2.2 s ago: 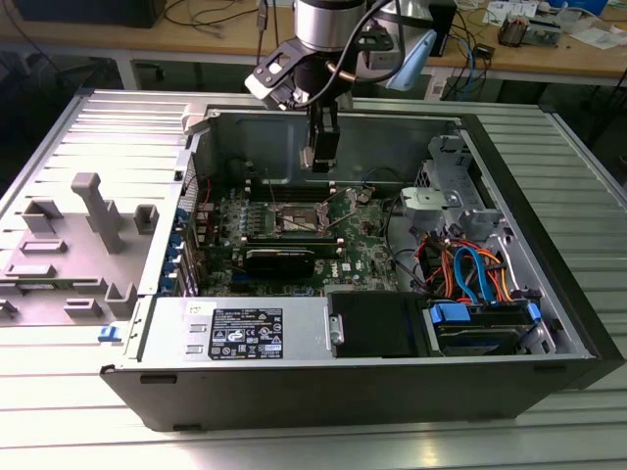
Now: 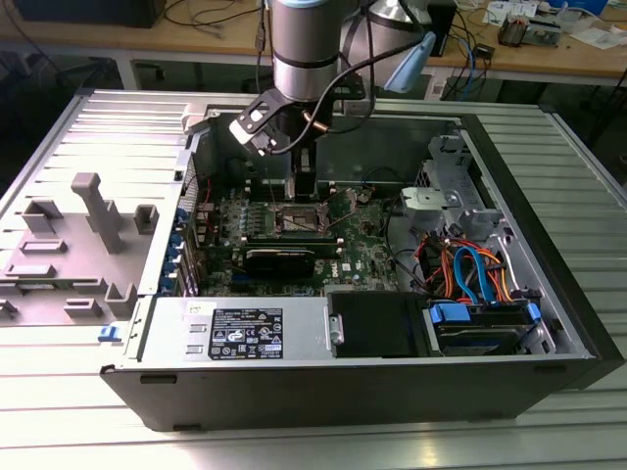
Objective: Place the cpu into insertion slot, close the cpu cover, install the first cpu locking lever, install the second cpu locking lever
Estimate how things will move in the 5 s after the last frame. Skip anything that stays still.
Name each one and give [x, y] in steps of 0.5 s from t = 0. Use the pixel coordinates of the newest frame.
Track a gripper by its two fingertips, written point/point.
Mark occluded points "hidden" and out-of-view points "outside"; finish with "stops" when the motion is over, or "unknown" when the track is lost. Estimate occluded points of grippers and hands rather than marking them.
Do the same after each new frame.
silver CPU chip: [301, 191] [300, 196] [300, 200] [300, 202] [300, 203] [300, 205] stops
gripper: [302, 201]/[301, 181] [301, 207]/[300, 187] [301, 212]/[300, 192] [301, 213]/[300, 193] [301, 213]/[300, 193] [301, 216]/[300, 196] [301, 218]/[300, 198] stops

